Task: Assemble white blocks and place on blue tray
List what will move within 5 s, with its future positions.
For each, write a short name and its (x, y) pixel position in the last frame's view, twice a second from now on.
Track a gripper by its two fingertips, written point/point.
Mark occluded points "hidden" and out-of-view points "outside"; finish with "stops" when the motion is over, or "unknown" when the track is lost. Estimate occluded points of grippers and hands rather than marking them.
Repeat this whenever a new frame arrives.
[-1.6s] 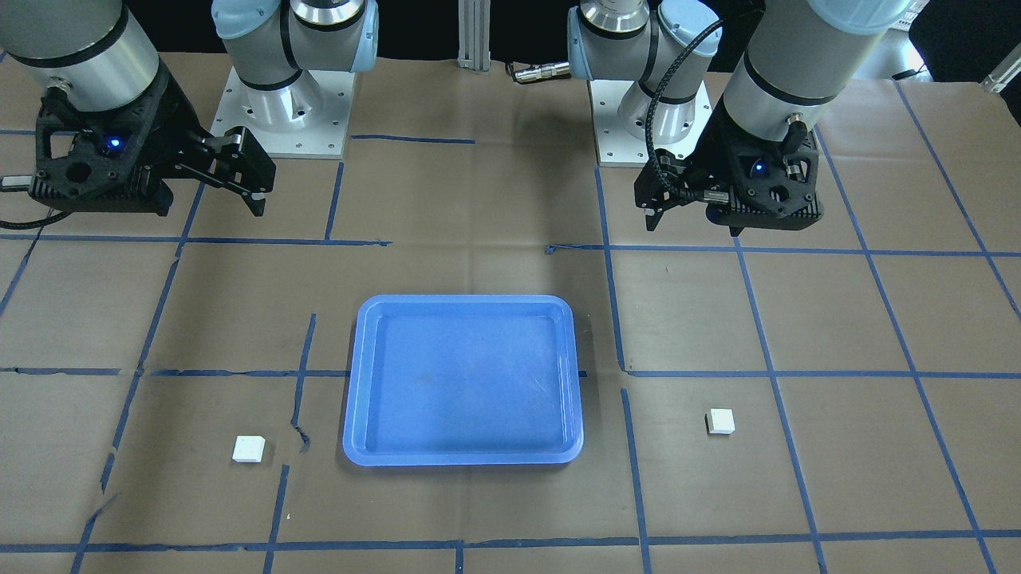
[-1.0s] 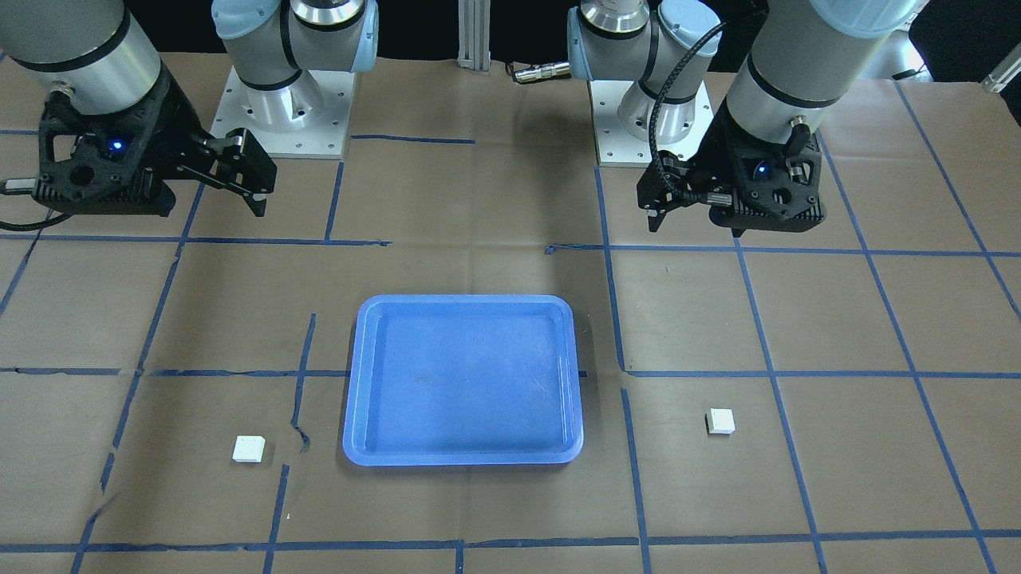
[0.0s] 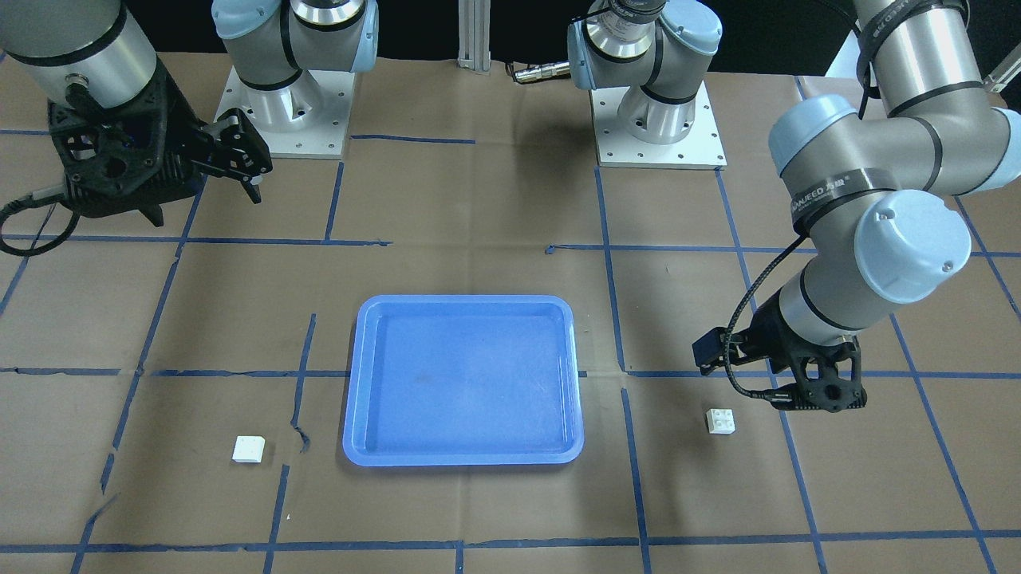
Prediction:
small white block: (719, 421) (719, 421) (719, 421) (719, 421) hidden hidden (507, 375) (500, 374) (492, 373) (483, 371) (483, 371)
robot's left gripper: (769, 363)/(704, 365) (759, 404)/(702, 404) (744, 416)/(694, 417) (731, 416)/(702, 416) (712, 413)/(690, 408) (608, 400)/(588, 385) (527, 383)/(519, 362) (497, 385)/(495, 364) (491, 384)/(489, 362) (493, 392)/(488, 340) (539, 335)/(519, 277)
robot's right gripper: (254, 198)/(166, 218) (225, 217)/(160, 278) (149, 270)/(116, 349) (143, 348)/(123, 432) (173, 398)/(155, 479) (217, 409)/(196, 480) (248, 410)/(230, 474) (254, 416)/(239, 478) (256, 423)/(245, 473) (256, 438)/(250, 462) (239, 440)/(232, 465)

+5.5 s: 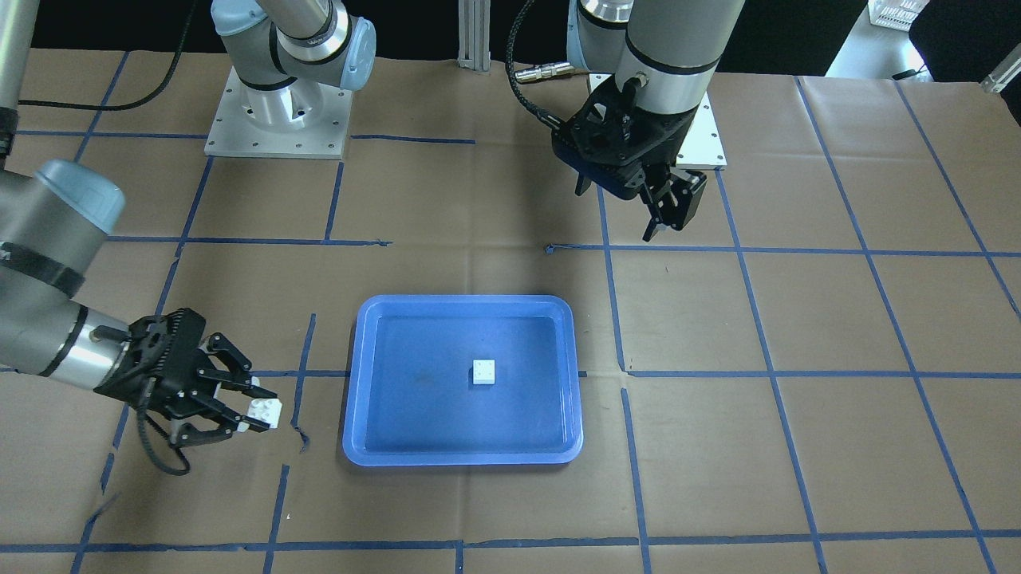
small white block: (265, 413) (351, 394) (419, 380) (438, 378) (454, 376) (461, 372) stops
robot's left gripper: (643, 237)/(583, 195) (677, 188)/(598, 176) (711, 205)/(635, 205) (730, 212)/(653, 215) (727, 211)/(651, 214) (731, 211)/(655, 214) (733, 212)/(657, 215) stops
robot's right gripper: (271, 403)/(264, 429) (367, 384)/(362, 408) (436, 368)/(431, 390) (457, 368)/(454, 389) (463, 367)/(460, 387) stops

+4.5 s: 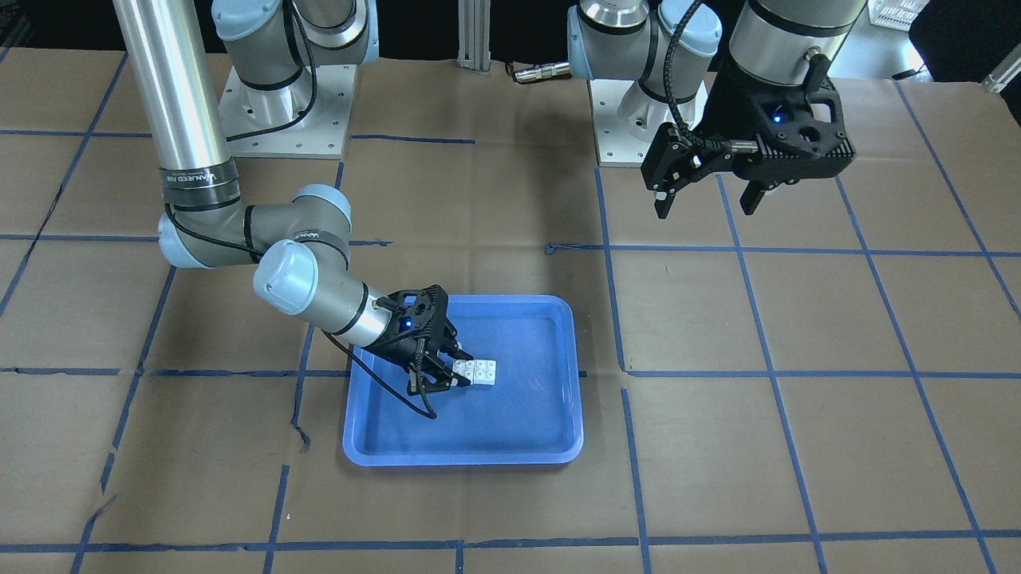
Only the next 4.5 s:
robot's left gripper: (741, 210)/(662, 213) (741, 209)/(663, 212) (741, 209)/(663, 212) (738, 220)/(661, 224) (740, 232)/(662, 234) (734, 229)/(654, 229) (737, 222)/(653, 220) (738, 213)/(654, 211) (740, 208)/(656, 207) (739, 204)/(655, 202)
robot's right gripper: (469, 362)/(467, 382) (469, 363)/(467, 383) (469, 355)/(464, 391) (468, 354)/(455, 408) (447, 356)/(422, 414) (355, 331)/(297, 377) (240, 250)/(158, 260) (266, 201)/(183, 191) stops

